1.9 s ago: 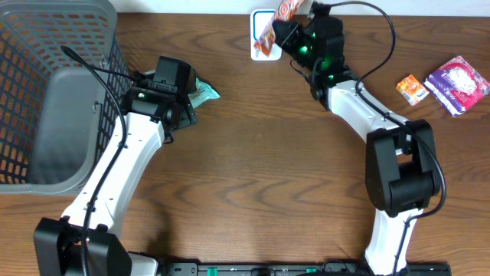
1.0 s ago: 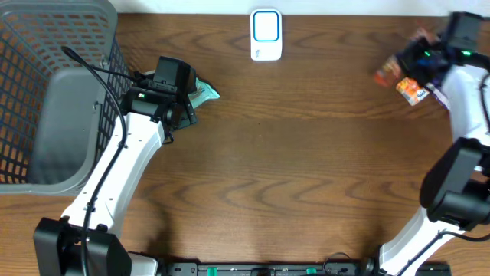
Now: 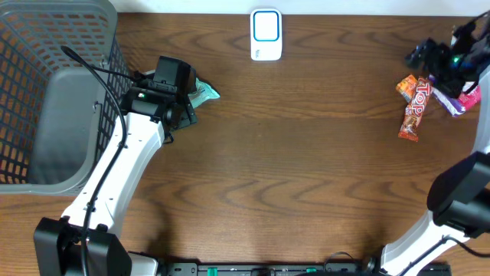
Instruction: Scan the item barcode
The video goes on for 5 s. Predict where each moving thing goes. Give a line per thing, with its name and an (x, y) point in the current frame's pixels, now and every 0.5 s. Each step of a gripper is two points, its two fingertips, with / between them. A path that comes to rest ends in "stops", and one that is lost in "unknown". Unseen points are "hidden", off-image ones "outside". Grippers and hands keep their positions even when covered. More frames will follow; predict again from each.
teal snack packet: (198, 93) hidden hidden (200, 93) (217, 94) (246, 125) (256, 136) stops
robot's left gripper: (142, 123)/(179, 111) (168, 95)/(205, 85) (188, 92)/(221, 100) (180, 99)/(203, 110) (211, 105)/(220, 108) (272, 128)/(279, 132) (214, 115)/(239, 119) (158, 121)/(193, 116) (147, 125)/(183, 119) stops
robot's right gripper: (403, 57)/(429, 79) (403, 53)/(429, 75) (403, 53)/(429, 75) (403, 53)/(429, 75) (403, 53)/(430, 75) (403, 53)/(430, 75) (403, 53)/(430, 75) (403, 53)/(429, 75) (389, 54)/(408, 82) (278, 100)/(303, 105) (251, 126)/(277, 127)

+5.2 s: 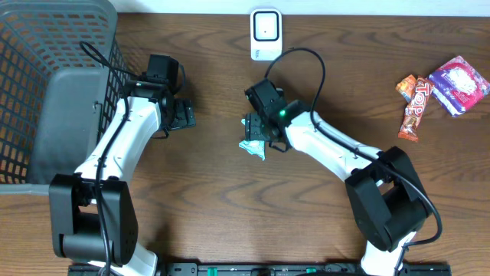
teal snack packet: (254, 136) (260, 138) (255, 93) (258, 58) (262, 24) (335, 32) (364, 67) (392, 103) stops
robot's right gripper: (251, 130)/(275, 131) (258, 136)/(271, 137) (258, 85)/(260, 85) (275, 21)/(276, 21) (267, 16)/(268, 16) (354, 35)/(355, 35) (397, 79)/(434, 80) (419, 43)/(466, 54) (384, 83)/(438, 92) (367, 170)/(420, 171) (361, 194)/(410, 193)

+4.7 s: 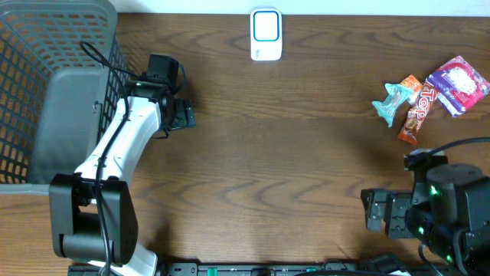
robot's left gripper: (147, 125)/(183, 119) (147, 125)/(183, 119) (147, 126)/(183, 119) (147, 126)/(183, 119) (147, 125)/(183, 119) (147, 125)/(183, 119) (147, 125)/(183, 119) (147, 125)/(183, 119) (147, 125)/(183, 119) (143, 125)/(180, 119) (147, 111)/(184, 104)
robot's right gripper: (364, 191)/(414, 191) (361, 194)/(410, 193) (365, 187)/(414, 186) (355, 170)/(399, 167) (335, 163)/(373, 154) (337, 162)/(376, 154) stops

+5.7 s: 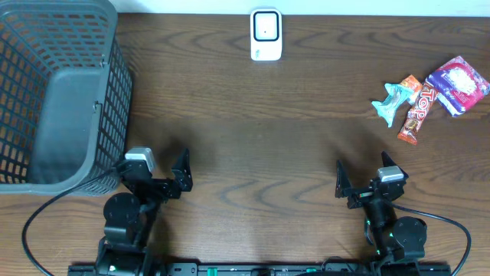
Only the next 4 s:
robot's left gripper: (148, 148)/(185, 150) (142, 157)/(180, 158) (135, 156)/(174, 157) stops

